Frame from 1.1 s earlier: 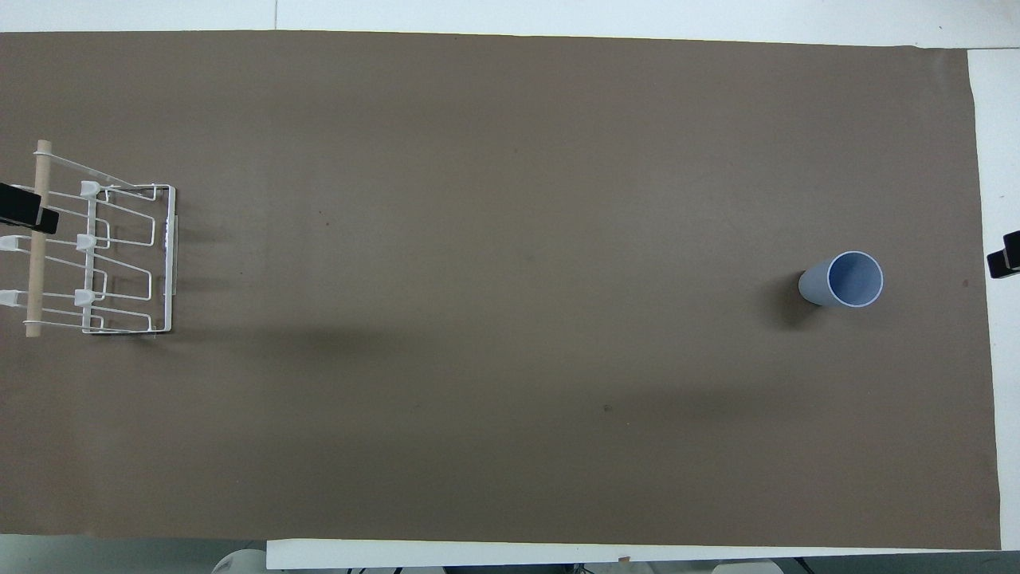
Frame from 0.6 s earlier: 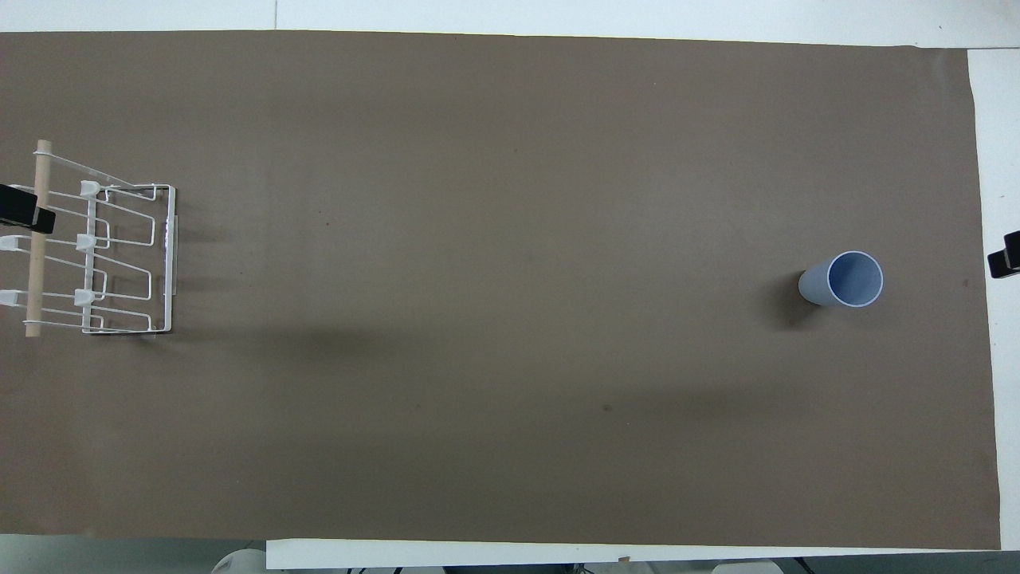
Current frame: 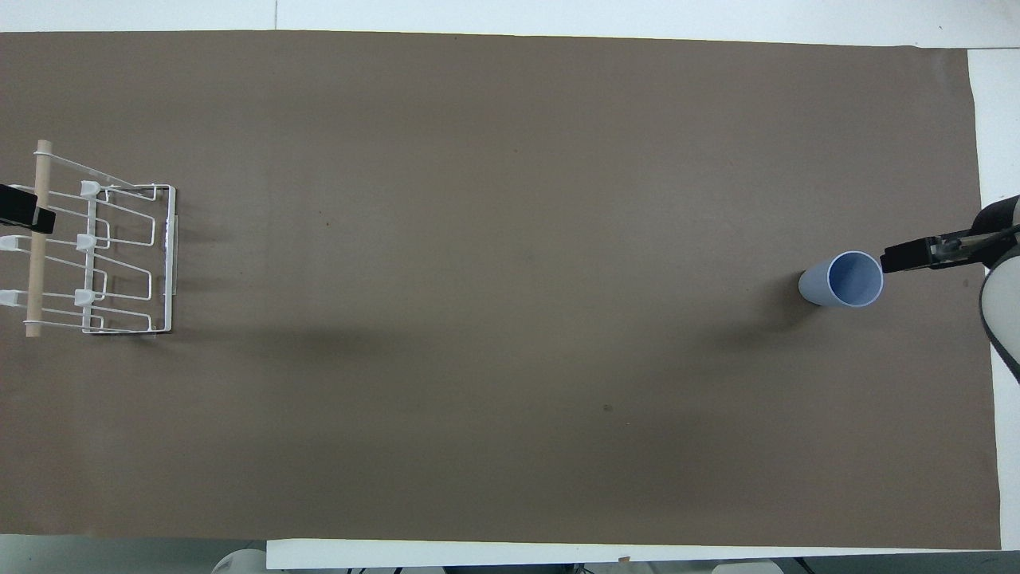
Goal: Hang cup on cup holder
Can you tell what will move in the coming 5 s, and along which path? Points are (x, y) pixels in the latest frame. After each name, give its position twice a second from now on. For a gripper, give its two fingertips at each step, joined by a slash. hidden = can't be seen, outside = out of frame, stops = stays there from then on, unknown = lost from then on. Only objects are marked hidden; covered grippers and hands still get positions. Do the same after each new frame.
blue plastic cup: (841, 279) (841, 279) (841, 279) (827, 276) (758, 247) (582, 206) (456, 211) (430, 215) (411, 229) (413, 228) (386, 231)
robot's left gripper: (32, 221)/outside (32, 221)/outside (31, 221)/outside (34, 234)/outside (48, 228)/outside (223, 224)/(158, 294) (324, 203)/(302, 301) (344, 174)/(344, 269) (383, 181)/(384, 269) (392, 200)/(391, 267) (360, 195)/(360, 261)
robot's right gripper: (959, 254)/(887, 263) (920, 255)/(864, 263) (884, 267)/(844, 275) (857, 274)/(854, 275) (782, 244)/(780, 244) (605, 213)/(604, 212) (486, 229)/(484, 228) (465, 233)/(463, 232) (447, 246)/(445, 245) (451, 246)/(450, 244) (459, 249)/(439, 235)

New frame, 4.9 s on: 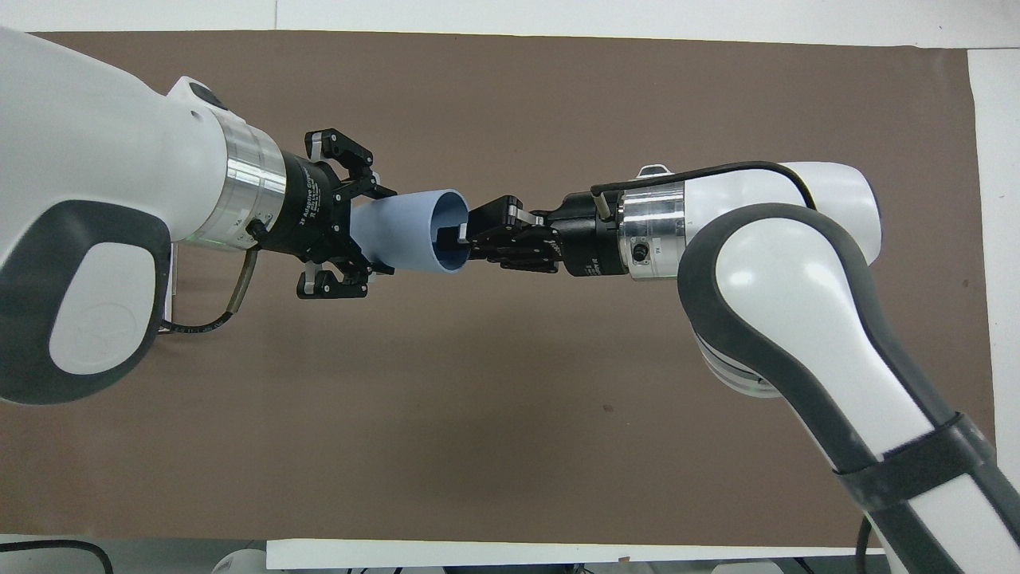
blue plastic cup: (410, 231) (323, 229) (184, 186) (63, 142) (40, 144) (58, 163) (103, 190) hidden (121, 201) stops
robot's left gripper: (381, 198)/(379, 264) (280, 196)/(279, 259) (150, 175)/(136, 234) (52, 110)/(36, 169) (22, 114)/(10, 172) (44, 138)/(35, 192) (62, 132)/(53, 199) (94, 121)/(85, 192) (96, 147)/(47, 212) (102, 166)/(24, 211) (59, 202)/outside
robot's right gripper: (453, 248)/(443, 241) (527, 229)/(488, 202) (737, 193)/(676, 194) (964, 250)/(877, 254) (1013, 264)/(926, 261) outside/(941, 256) outside/(950, 257) stops

